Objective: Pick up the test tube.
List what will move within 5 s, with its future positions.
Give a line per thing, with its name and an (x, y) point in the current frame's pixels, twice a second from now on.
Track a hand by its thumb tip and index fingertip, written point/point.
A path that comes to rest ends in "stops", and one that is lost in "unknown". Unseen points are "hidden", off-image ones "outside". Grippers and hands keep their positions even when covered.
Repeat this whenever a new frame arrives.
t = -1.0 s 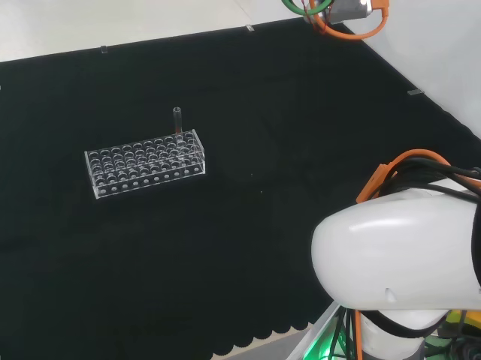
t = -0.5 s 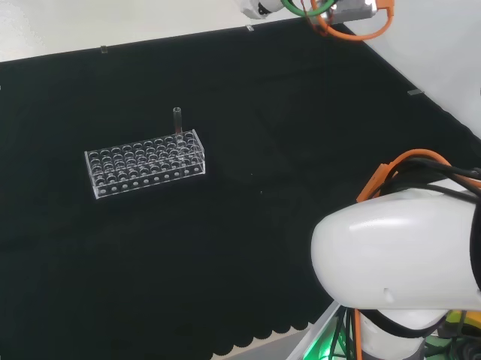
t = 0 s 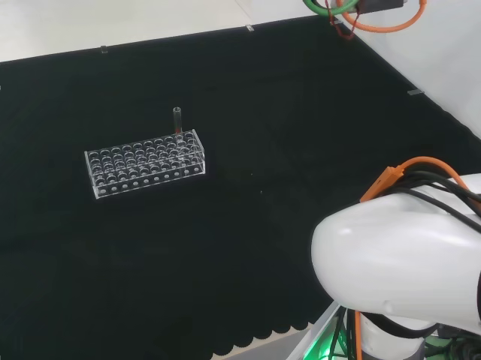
five-fingered robot hand: outside (241, 5)/(240, 0) (220, 31)/(218, 0) (207, 48)/(206, 2) (199, 64)/(197, 15) (191, 79)/(189, 37) (186, 97)/(184, 60) (185, 113)/(182, 81) (183, 121)/(180, 94) (182, 127)/(178, 104) (180, 129)/(177, 110)

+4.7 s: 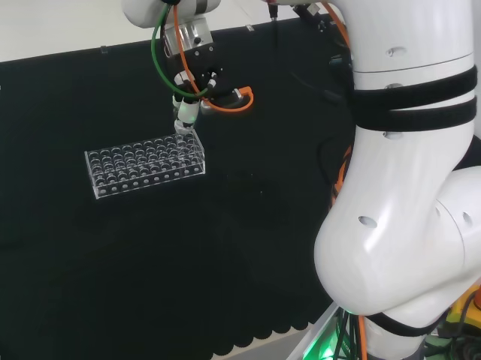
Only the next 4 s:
clear glass test tube: (179, 133) (179, 133) (179, 133) (180, 133) (179, 129) (177, 125) (176, 118) (176, 106) (177, 89)
five-fingered robot hand: (181, 129)/(177, 109) (180, 128)/(177, 111) (178, 128)/(177, 114) (177, 127)/(177, 116) (176, 123)/(176, 113) (173, 119)/(173, 109) (173, 112)/(173, 102) (174, 98)/(174, 89) (175, 81)/(174, 71)

